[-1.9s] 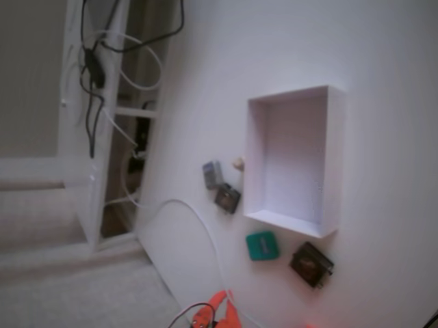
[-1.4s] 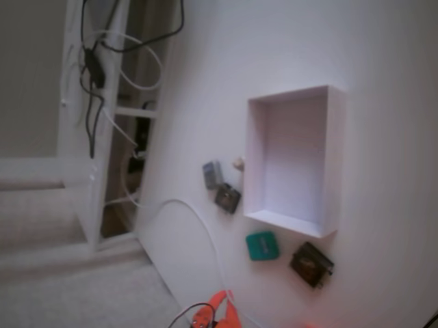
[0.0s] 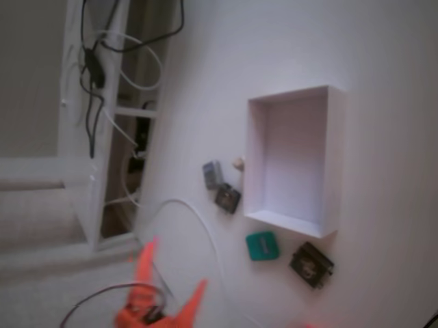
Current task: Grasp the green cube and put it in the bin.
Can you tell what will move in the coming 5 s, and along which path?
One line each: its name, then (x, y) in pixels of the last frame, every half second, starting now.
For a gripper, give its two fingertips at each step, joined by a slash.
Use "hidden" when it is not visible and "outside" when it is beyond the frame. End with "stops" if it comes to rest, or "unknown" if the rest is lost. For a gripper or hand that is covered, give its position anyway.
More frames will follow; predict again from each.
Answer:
orange gripper: (155, 238)/(205, 279) (170, 214)/(213, 256) (191, 218)/(232, 260) (192, 214)/(236, 255) (188, 207)/(235, 246) (201, 208)/(245, 252) (204, 216)/(248, 260) (188, 224)/(235, 259) (177, 218)/(224, 250) (183, 211)/(226, 252) (206, 219)/(240, 271)

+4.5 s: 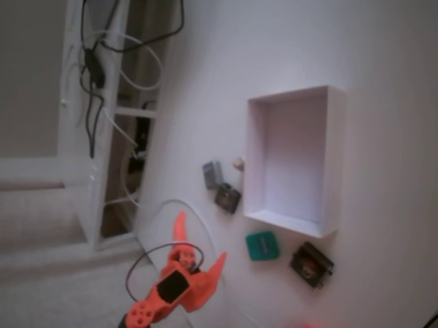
green cube: (263, 246) (263, 246) (263, 246) (263, 246) (263, 246) (263, 246) (260, 247) (258, 247) (246, 233) (222, 196) (255, 171)
orange gripper: (183, 211)/(226, 252) (206, 219)/(240, 271) (220, 223)/(249, 280) (223, 219)/(250, 275) (236, 218)/(260, 272) (250, 217)/(269, 269) (251, 222)/(266, 266) (251, 227)/(264, 263) (242, 216)/(253, 248) (216, 180)/(229, 212) (248, 152)/(258, 188)

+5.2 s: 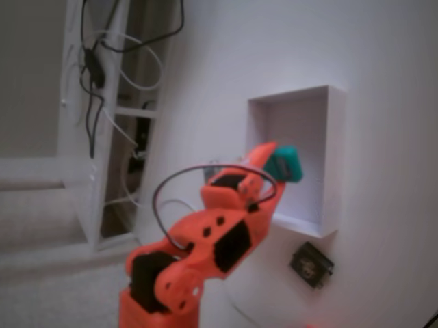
green cube: (283, 164) (301, 147) (313, 137) stops
orange gripper: (276, 143)/(284, 182) (248, 137)/(279, 203) (189, 166)/(247, 232) (136, 251)/(213, 274) (126, 298)/(208, 295) (151, 297)/(224, 293) (181, 287)/(225, 293) (221, 294)/(225, 293) stops

